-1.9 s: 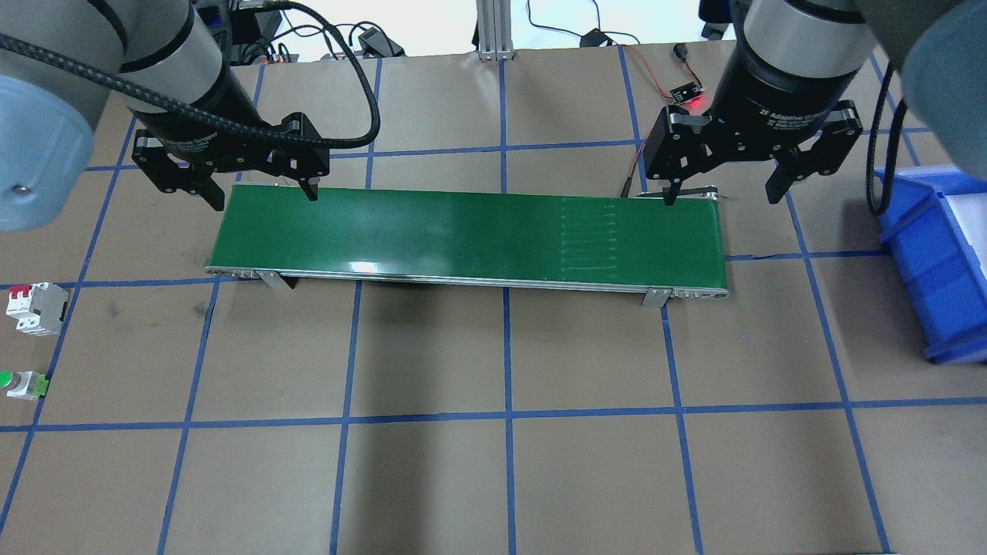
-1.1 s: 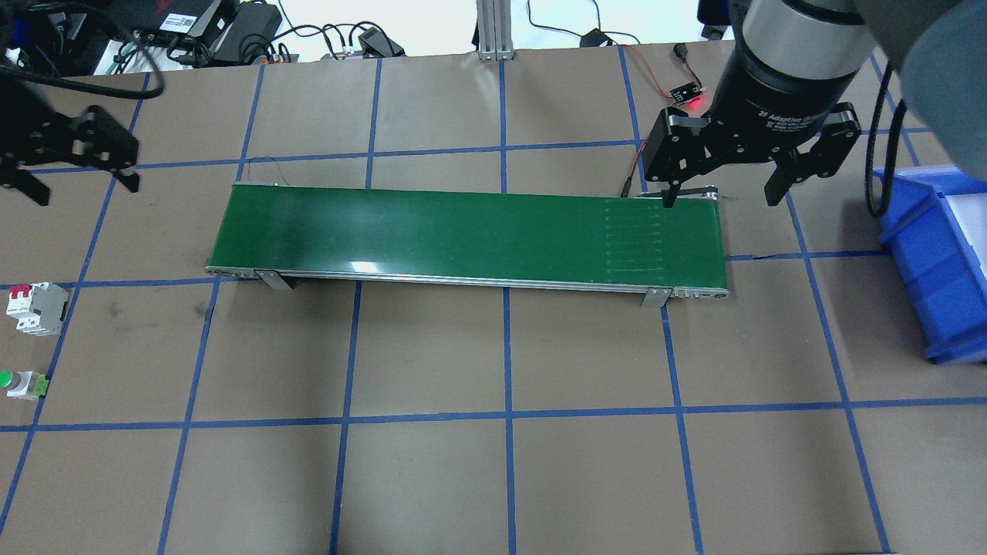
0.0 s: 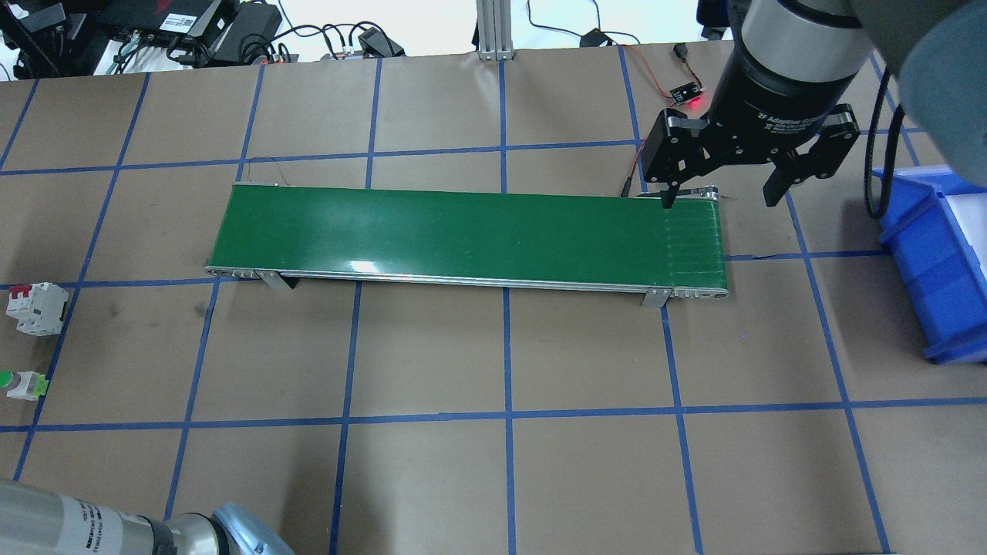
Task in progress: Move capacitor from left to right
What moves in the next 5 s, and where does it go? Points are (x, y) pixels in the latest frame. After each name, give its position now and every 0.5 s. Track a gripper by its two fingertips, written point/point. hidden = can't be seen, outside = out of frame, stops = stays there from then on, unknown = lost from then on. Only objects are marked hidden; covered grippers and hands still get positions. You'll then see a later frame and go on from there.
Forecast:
black cylindrical capacitor: hidden hidden hidden hidden hidden hidden hidden hidden (28, 234) (154, 206) (217, 195)
robot's left gripper: outside outside outside outside outside outside outside outside (29, 233)/(49, 234) (172, 198)/(192, 200) (212, 193)/(231, 195)
robot's right gripper: (669, 201)/(763, 200) (667, 201)/(761, 200) (670, 200)/(764, 199) (669, 201)/(764, 198) (670, 201)/(764, 198) (670, 202)/(764, 198) (670, 202)/(763, 197) (670, 202)/(764, 197) (670, 205)/(762, 200) (670, 213)/(762, 209) (667, 224)/(759, 219)

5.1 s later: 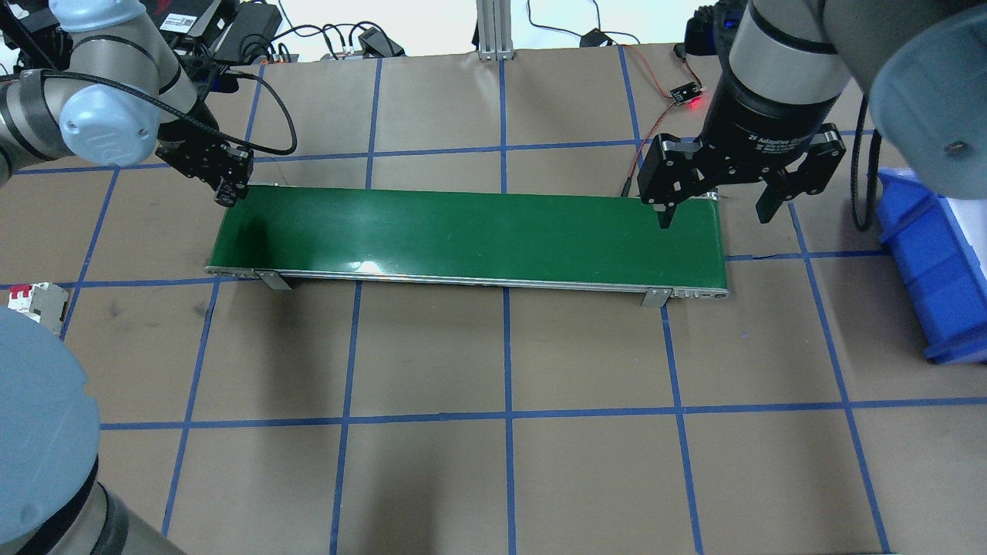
black cylindrical capacitor: (227, 194) (251, 204) (254, 218) (258, 220) (279, 222) (310, 223) (331, 224) (358, 224) (384, 224) (412, 226) (439, 227)
robot's left gripper: (223, 193)/(242, 196) (247, 204)/(265, 204) (250, 221)/(269, 220) (252, 225)/(271, 224) (247, 212)/(291, 210) (259, 214)/(318, 208) (242, 191)/(315, 181) (234, 169)/(313, 159) (229, 159)/(310, 148) (226, 150)/(307, 139) (231, 159)/(310, 149)
robot's right gripper: (666, 222)/(757, 217) (662, 213)/(751, 209) (664, 213)/(754, 209) (663, 214)/(753, 210) (662, 215)/(752, 211) (663, 215)/(752, 211) (646, 215)/(728, 211) (623, 213)/(693, 211) stops

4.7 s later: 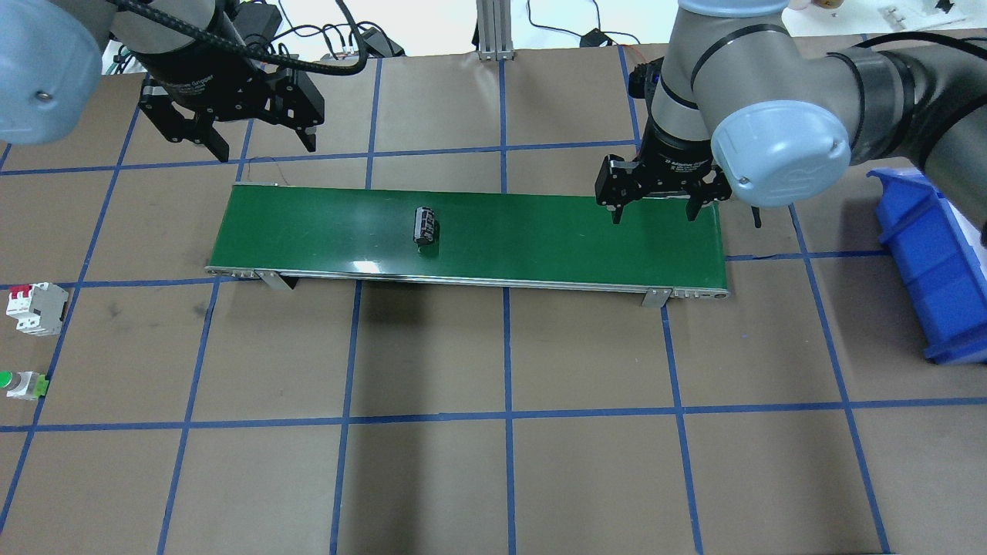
black cylindrical capacitor: (426, 227) (451, 227) (476, 228) (503, 228) (533, 229) (561, 230) (588, 232) (612, 233) (683, 212) (750, 190) hidden
robot's right gripper: (620, 218)/(688, 216) (619, 217)/(687, 215) (595, 206)/(657, 207) (582, 186)/(642, 189) (581, 190)/(641, 194) (574, 211)/(631, 220) (574, 222)/(629, 231) (589, 236)/(619, 239) (650, 218)/(670, 217) (845, 186)/(865, 180) outside

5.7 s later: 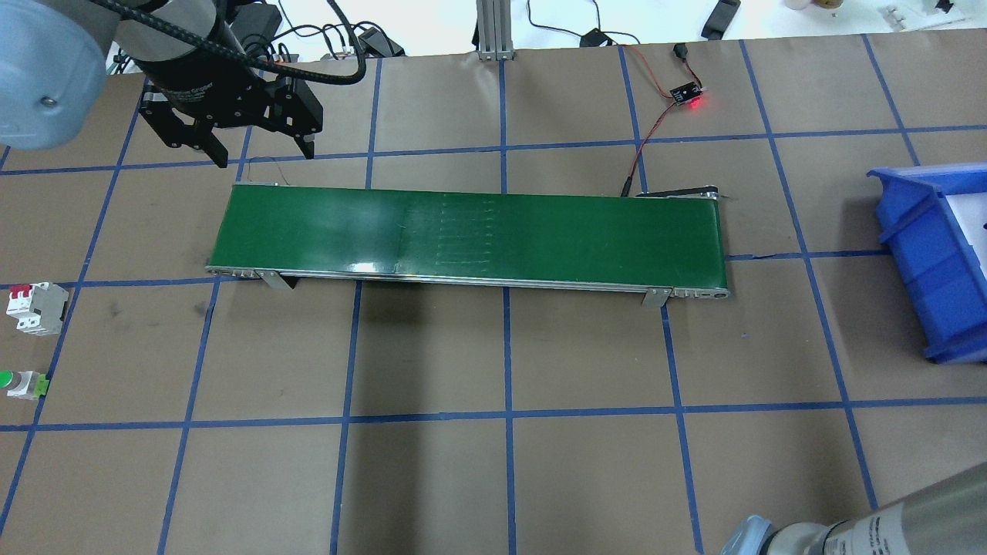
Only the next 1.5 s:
robot's right gripper: outside (920, 185)/(982, 162) (764, 184)/(841, 169) (689, 196)/(771, 186)

